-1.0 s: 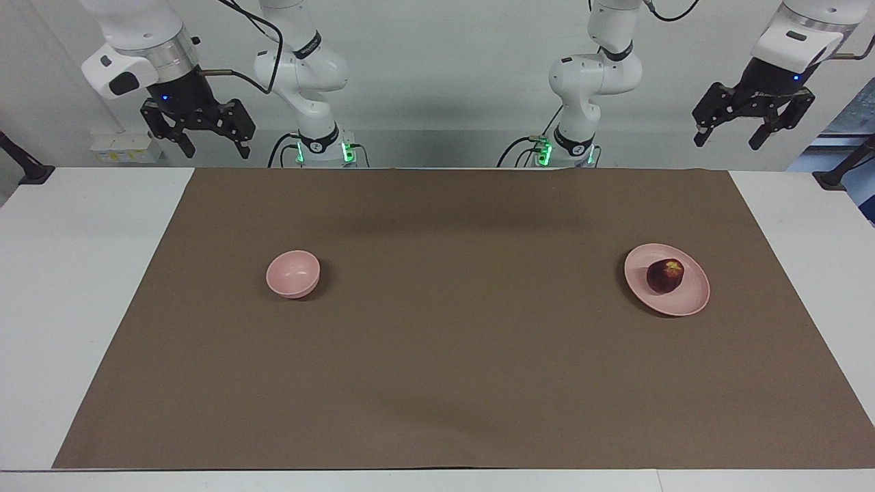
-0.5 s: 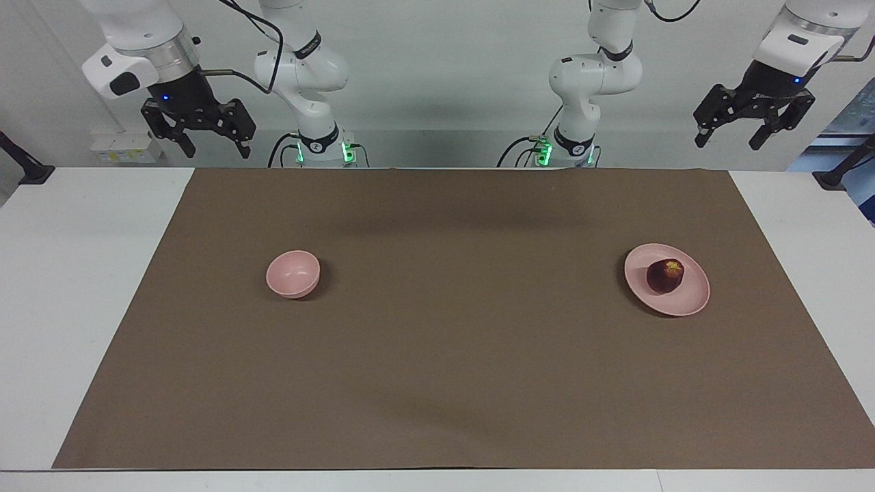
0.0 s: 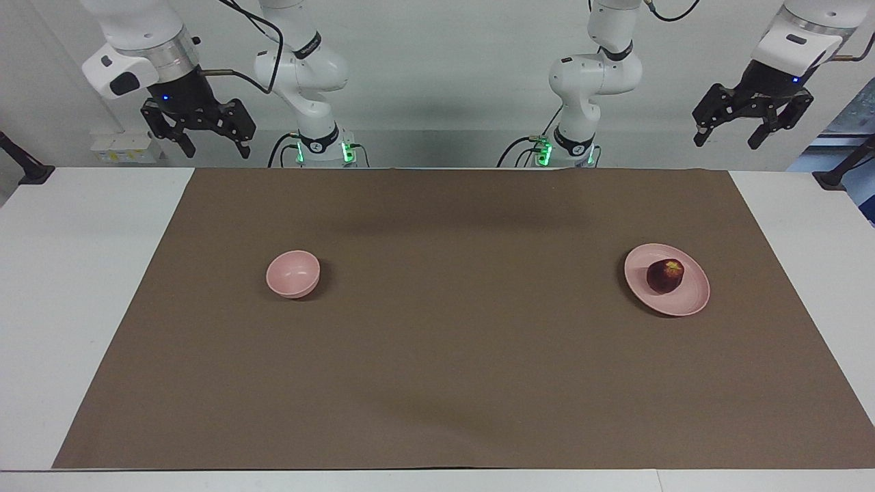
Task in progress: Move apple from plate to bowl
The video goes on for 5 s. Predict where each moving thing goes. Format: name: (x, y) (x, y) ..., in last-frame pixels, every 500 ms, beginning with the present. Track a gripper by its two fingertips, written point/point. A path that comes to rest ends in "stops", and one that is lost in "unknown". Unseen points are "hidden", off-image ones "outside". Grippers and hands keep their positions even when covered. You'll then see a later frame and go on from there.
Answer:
dark red apple: (664, 275) (664, 275) (664, 275) (664, 275) (664, 275) (664, 276) (664, 281) (664, 268) (574, 261) (524, 252) (491, 237)
robot's left gripper: (701, 142)/(751, 144) (699, 142)/(750, 144) (689, 166)/(737, 168) (665, 227)/(708, 228) (654, 262)/(693, 265) (650, 269)/(687, 272) (657, 277)/(681, 279) (655, 261)/(681, 264) (566, 256)/(591, 258) (517, 245)/(537, 249) (486, 228)/(505, 235)
robot's right gripper: (194, 154)/(245, 154) (195, 154)/(246, 154) (197, 154)/(248, 155) (202, 158)/(251, 159) (240, 179)/(285, 186) (296, 192)/(334, 207) (352, 199)/(381, 223) (417, 206)/(438, 234) (459, 211)/(473, 242) (460, 218)/(472, 247) (468, 221)/(479, 250)

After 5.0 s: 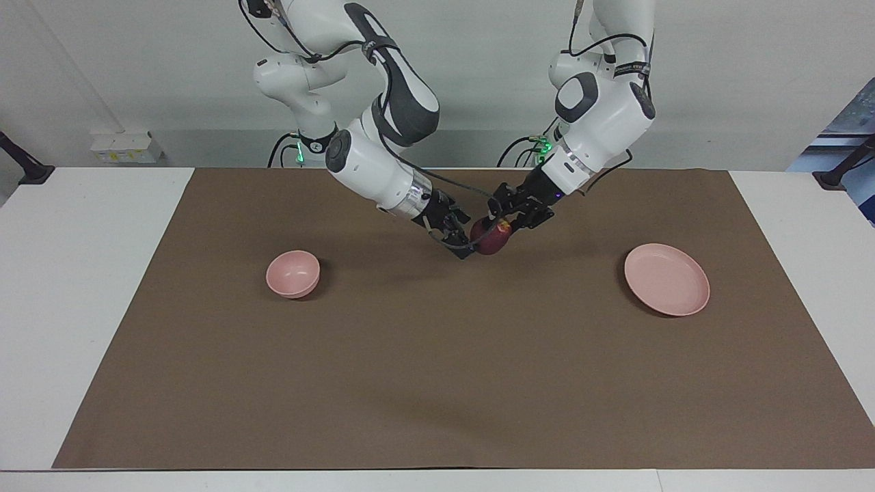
dark red apple: (489, 236) (477, 227) (476, 225) (469, 225) (442, 227) (391, 236) (321, 252) (280, 268) (288, 275) (300, 276) (301, 275)
robot's left gripper: (485, 227)/(504, 235) (469, 219)/(488, 227) (469, 219)/(488, 227) (465, 214)/(493, 226) (472, 217)/(504, 230) (525, 234)/(564, 241) (624, 232)/(670, 237) (670, 169)/(721, 173) (688, 150)/(740, 154) stops
robot's right gripper: (468, 222)/(479, 250) (471, 220)/(482, 248) (474, 223)/(483, 246) (473, 225)/(482, 246) (434, 226)/(451, 243) (388, 237)/(410, 250) (314, 256)/(339, 263) (269, 274)/(296, 275) (277, 277)/(307, 278) (268, 265)/(307, 266) (224, 220)/(270, 222)

